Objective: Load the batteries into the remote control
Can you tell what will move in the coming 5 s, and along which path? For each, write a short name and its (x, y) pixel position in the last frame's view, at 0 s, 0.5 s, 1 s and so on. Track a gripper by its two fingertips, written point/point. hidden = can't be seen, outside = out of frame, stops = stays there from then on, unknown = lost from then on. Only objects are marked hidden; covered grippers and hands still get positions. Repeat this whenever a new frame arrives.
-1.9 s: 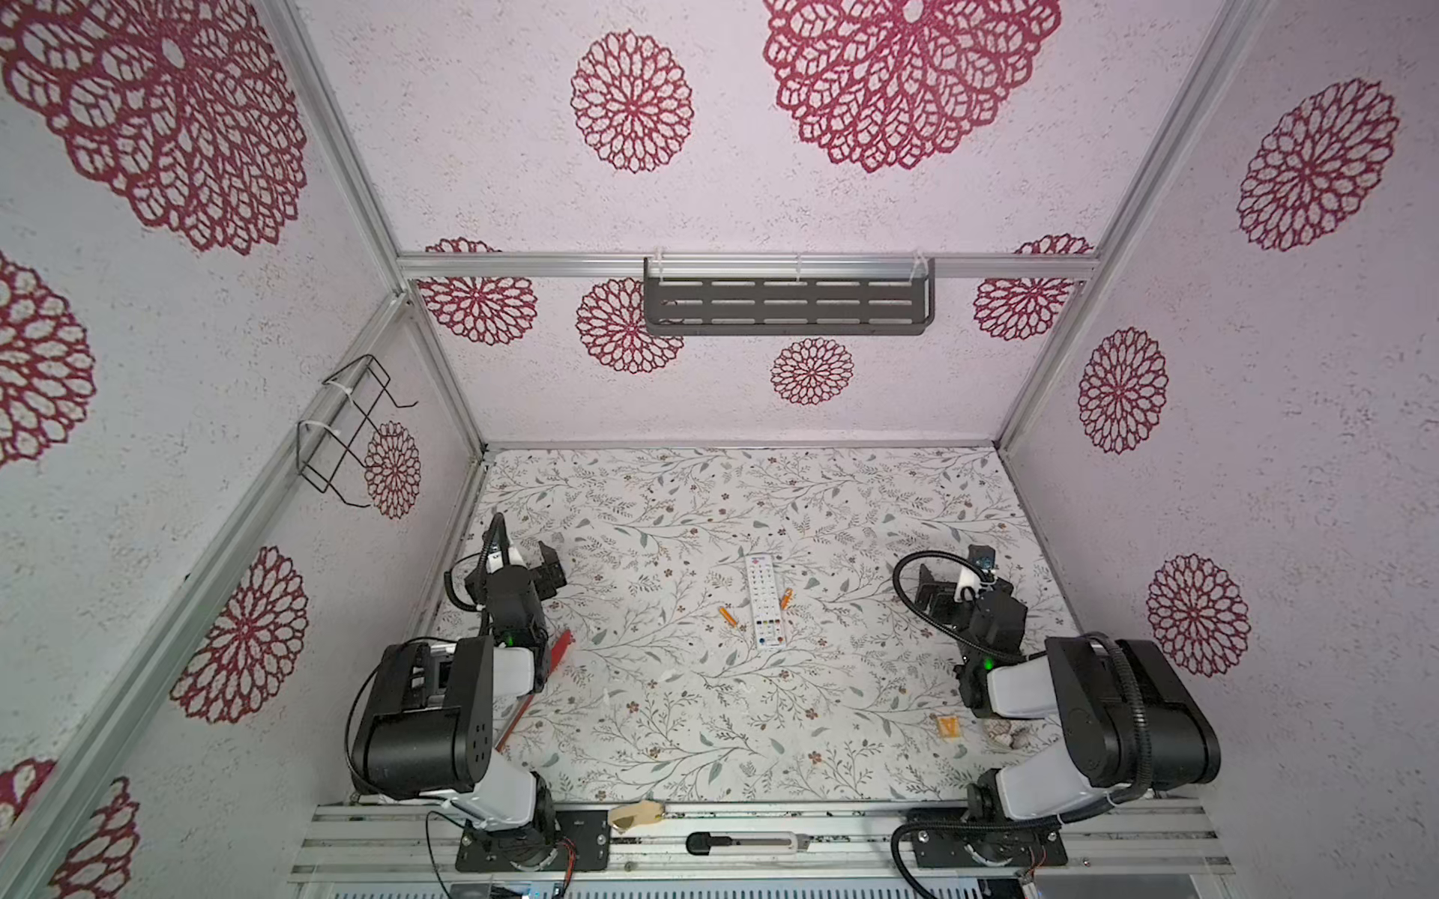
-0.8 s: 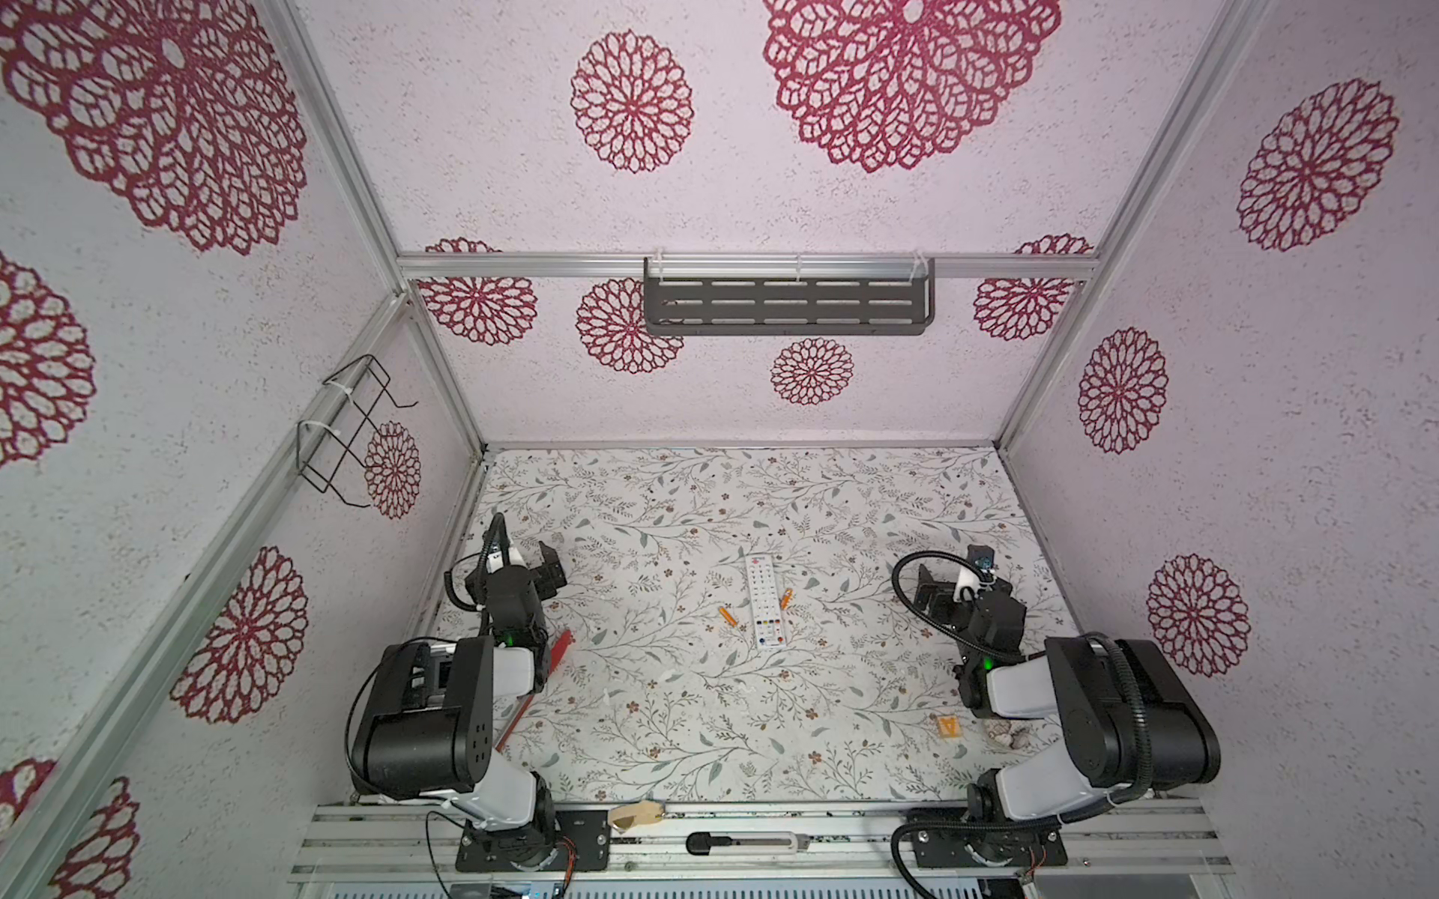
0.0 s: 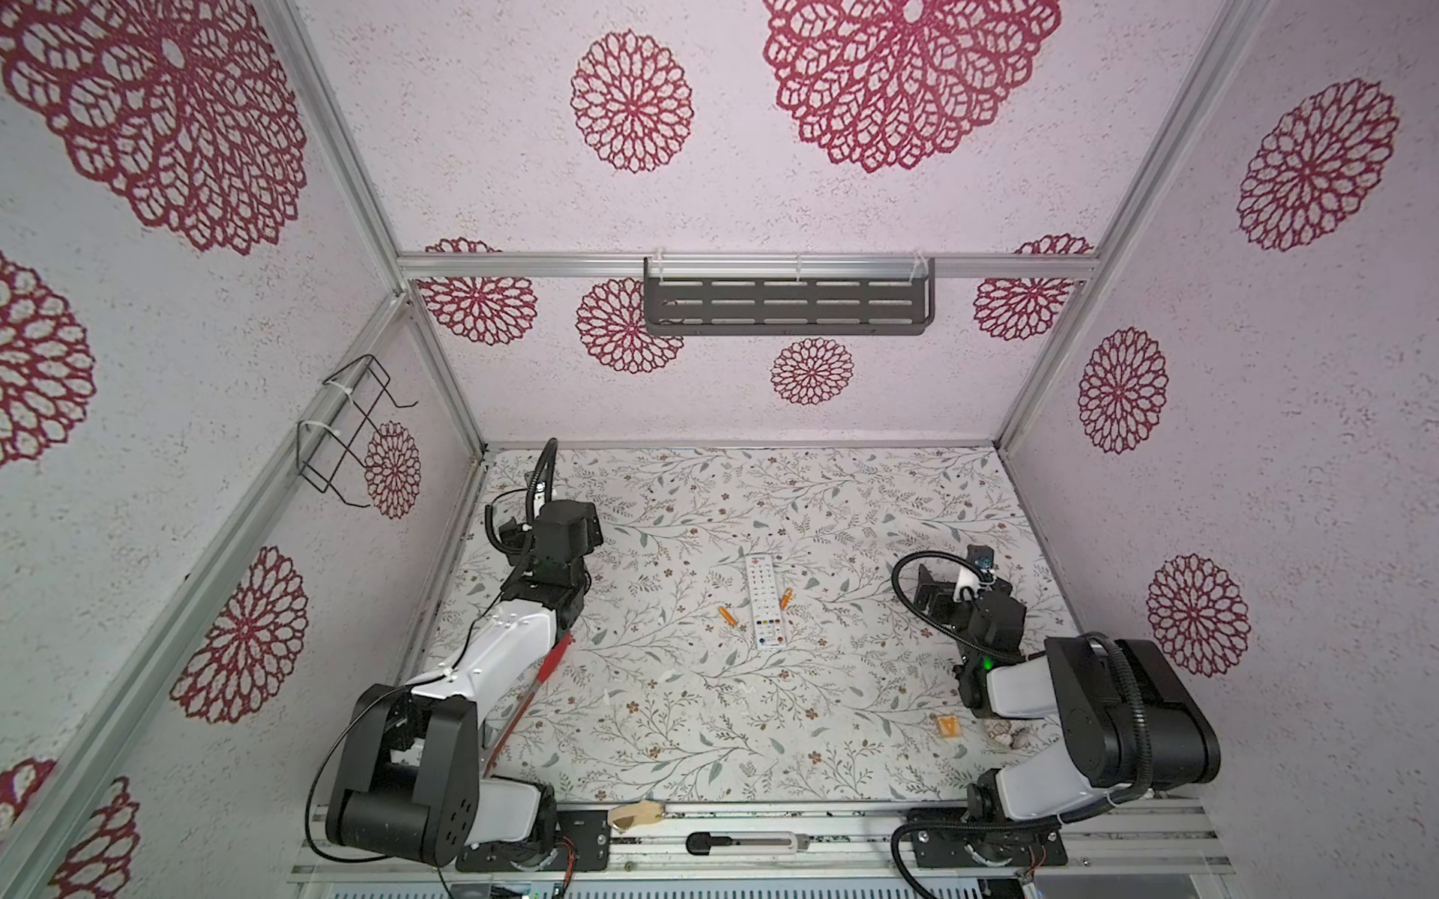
white remote control: (762, 600) (762, 600) (762, 600) (762, 600) (762, 600) (767, 614) (774, 634) (781, 649) (782, 652) (774, 651) (764, 650)
robot's left gripper: (514, 523)/(573, 506) (544, 543)/(603, 526) (601, 551)/(656, 542) (709, 524)/(748, 523) (747, 540)/(781, 540) (752, 564)/(785, 566) (749, 603)/(784, 608) (751, 621)/(788, 626) (753, 622)/(790, 628) (738, 655)/(778, 662) (739, 675)/(782, 683)
robot's right gripper: (922, 567)/(978, 571) (870, 534)/(926, 528) (782, 608)/(832, 596) (801, 640)/(855, 637) (846, 631)/(904, 638) (819, 648)/(873, 649) (800, 653)/(850, 655) (790, 711)/(837, 708) (787, 705)/(828, 710) (803, 673)/(841, 686) (768, 622)/(807, 632)

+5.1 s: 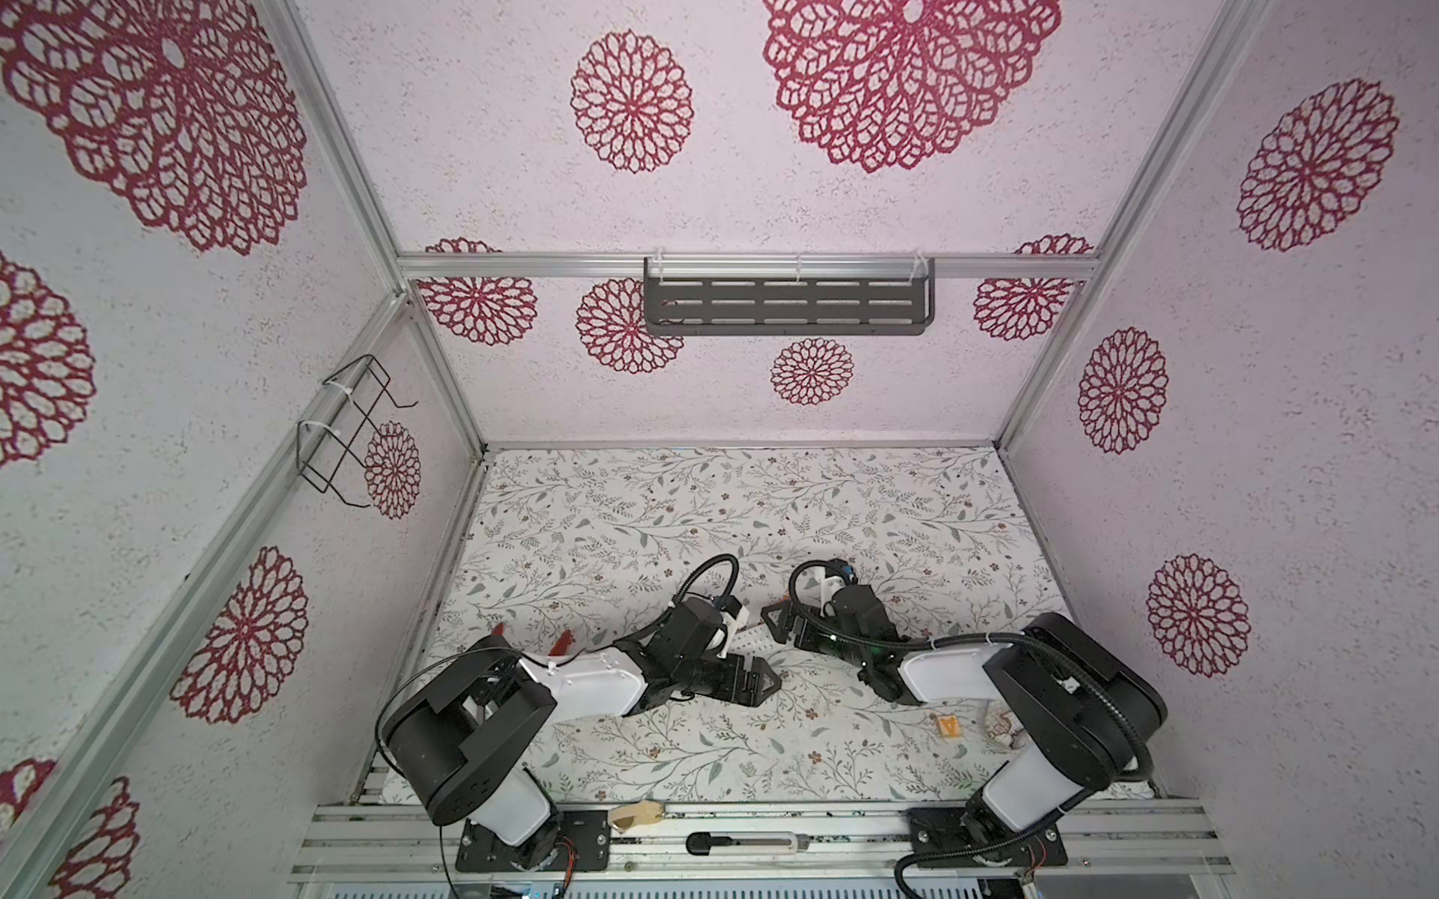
white remote control: (762, 650) (753, 651) (742, 654) (736, 654) (733, 654) (733, 654) (733, 654) (734, 654) (736, 653) (731, 629) (720, 595)
robot's left gripper: (737, 678)/(780, 687) (710, 674)/(761, 692) (701, 680)/(753, 708) (696, 688)/(748, 718) (689, 652)/(740, 682) (718, 625)/(762, 657) (732, 626)/(767, 653) (740, 627)/(772, 653) (753, 620)/(777, 642) (758, 566)/(783, 583) (738, 558)/(752, 574)
robot's right gripper: (761, 613)/(799, 623) (743, 606)/(780, 613) (746, 610)/(784, 615) (764, 620)/(805, 624) (799, 625)/(844, 624) (848, 632)/(902, 633) (855, 639)/(910, 641) (854, 637)/(909, 638) (856, 637)/(911, 639) (834, 646)/(879, 640) (787, 649)/(801, 614)

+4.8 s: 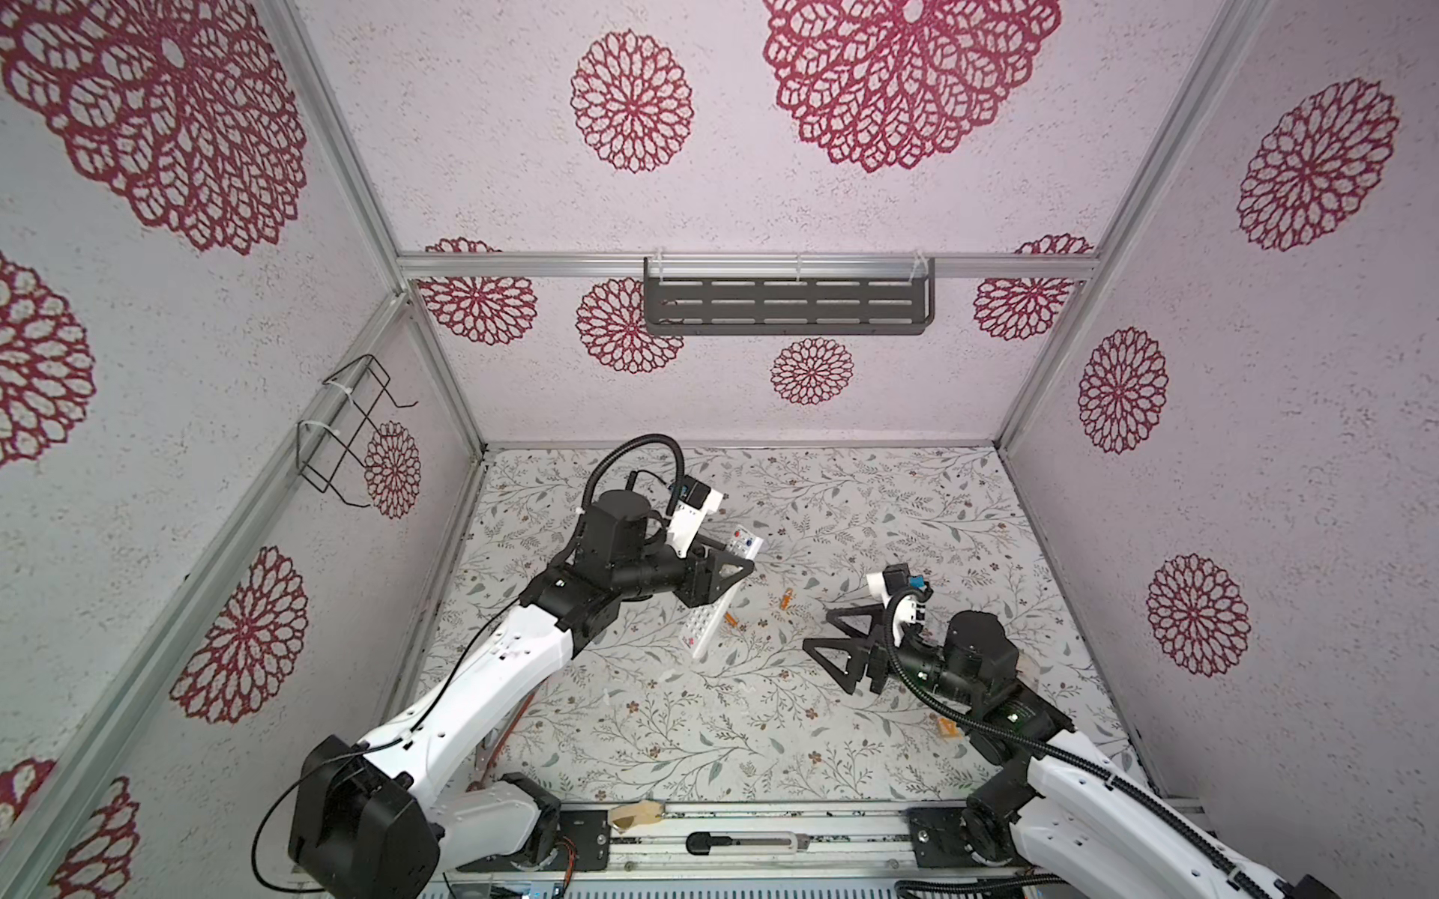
white remote control: (722, 596) (716, 593) (711, 591) (708, 587) (718, 570) (730, 573) (734, 578) (730, 581) (726, 593) (723, 606) (698, 614)
robot's left gripper: (732, 552)/(751, 567) (725, 549)/(729, 565) (720, 541)/(721, 559) (714, 537)/(717, 554) (685, 523)/(713, 542) (691, 551)/(727, 566) (701, 559)/(728, 570) (712, 564)/(725, 569) (703, 561)/(719, 563) (706, 572)/(715, 572) (672, 571)/(681, 569)
robot's right gripper: (804, 643)/(825, 616) (736, 652)/(743, 610) (701, 632)/(708, 595) (689, 628)/(691, 608) (699, 611)/(712, 594) (729, 621)/(749, 604) (724, 630)/(745, 610) (729, 628)/(750, 607) (728, 637)/(747, 613) (731, 643)/(749, 617) (723, 640)/(762, 595)

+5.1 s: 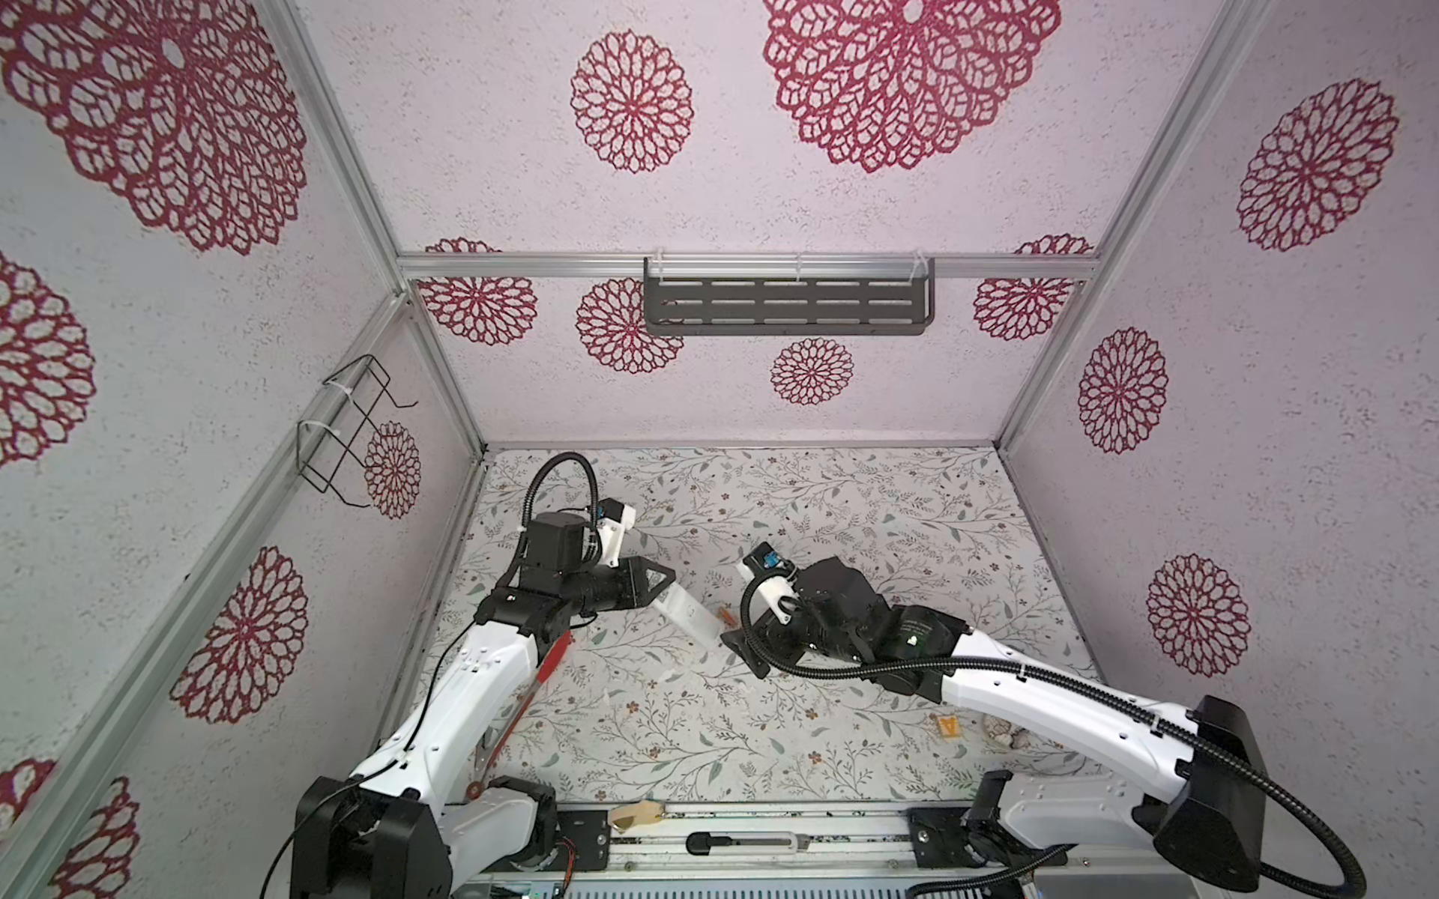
white remote control: (693, 616) (681, 629) (679, 638) (678, 646) (677, 648) (673, 642) (669, 638) (671, 641) (674, 644) stops
robot's left gripper: (665, 576)/(674, 575) (656, 601)/(664, 598) (657, 616)/(665, 613) (655, 620)/(664, 617) (655, 619)/(664, 617) (648, 615)/(657, 613) (638, 612)/(648, 610) (641, 614)/(651, 613) (645, 615)/(656, 615) stops
robot's right gripper: (725, 636)/(767, 593) (710, 630)/(759, 613) (706, 633)/(750, 630) (691, 645)/(732, 645) (684, 646)/(723, 648) (676, 639)/(713, 644) (666, 636)/(708, 630) (672, 638)/(712, 625) (678, 638)/(719, 622) (703, 644)/(744, 627) (722, 656)/(762, 640)

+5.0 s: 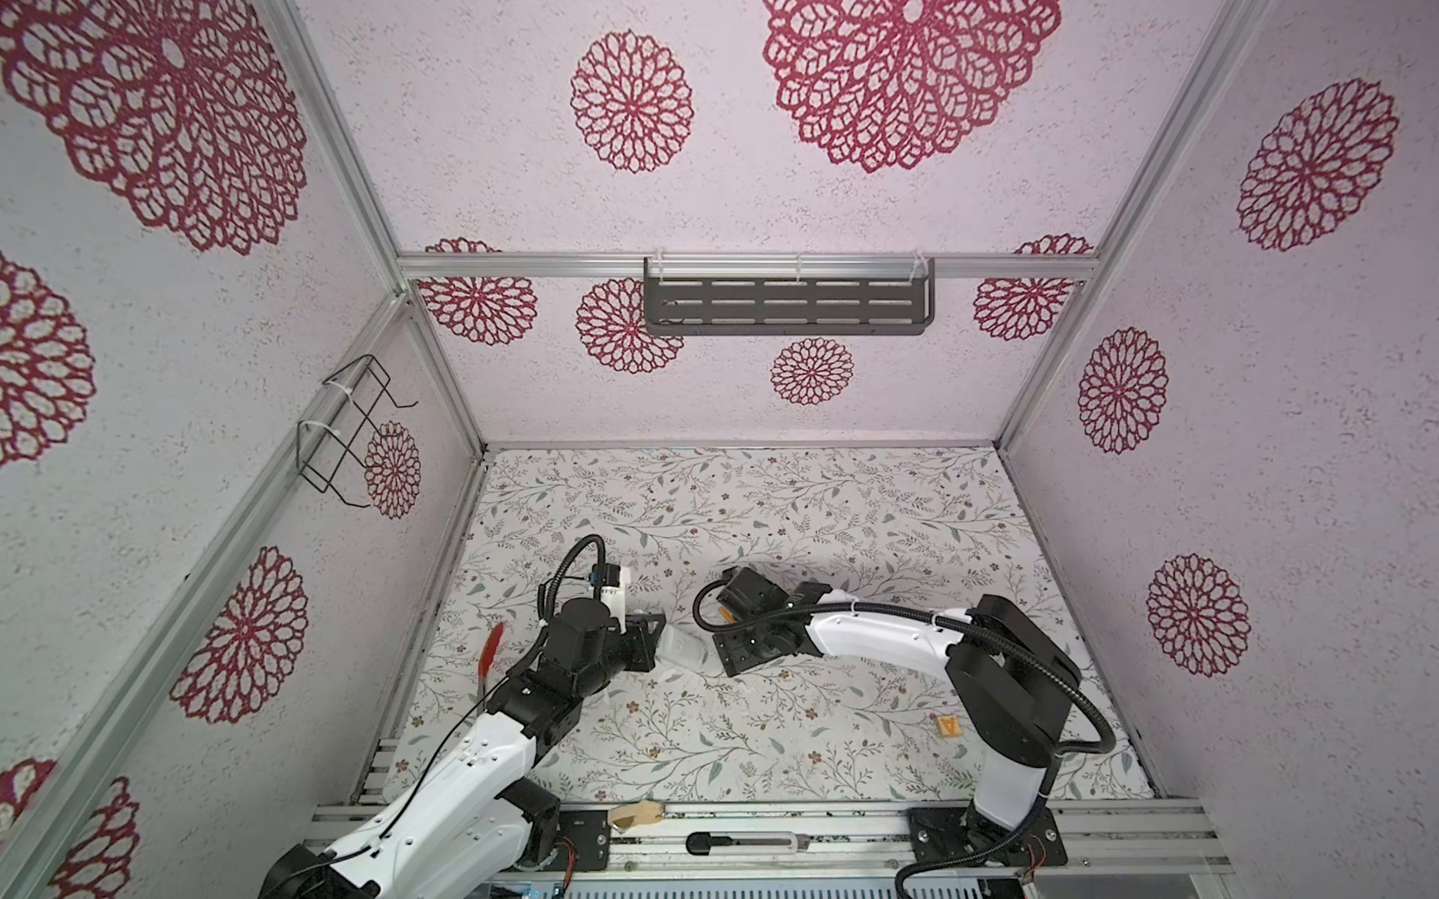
robot's right gripper: (723, 656)/(762, 640) (688, 648)/(724, 643) (679, 642)/(711, 641) (675, 641)/(702, 643) (672, 643)/(694, 645) (666, 636)/(697, 640) (667, 633)/(704, 630) (674, 633)/(709, 625) (692, 637)/(727, 626) (735, 663)/(768, 651) (703, 650)/(723, 648)

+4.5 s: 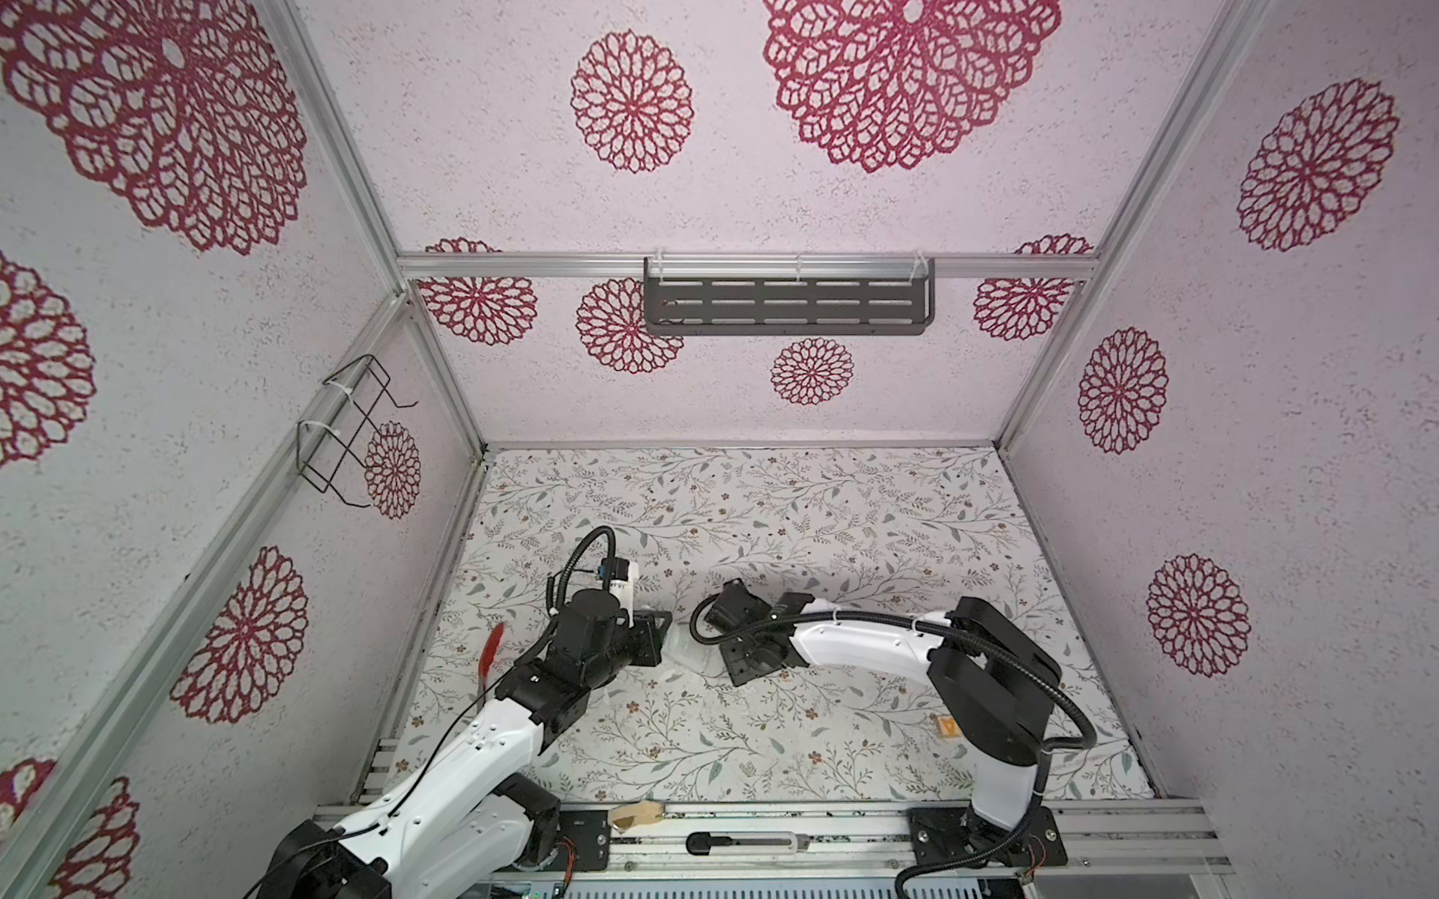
robot's right gripper: (735, 663)/(768, 651) (703, 650)/(723, 648) (687, 644)/(704, 646) (683, 643)/(700, 645) (677, 644)/(694, 646) (667, 636)/(695, 640) (670, 635)/(717, 636) (678, 633)/(730, 626) (716, 641)/(767, 633) (726, 647)/(776, 642) (698, 645)/(733, 657)

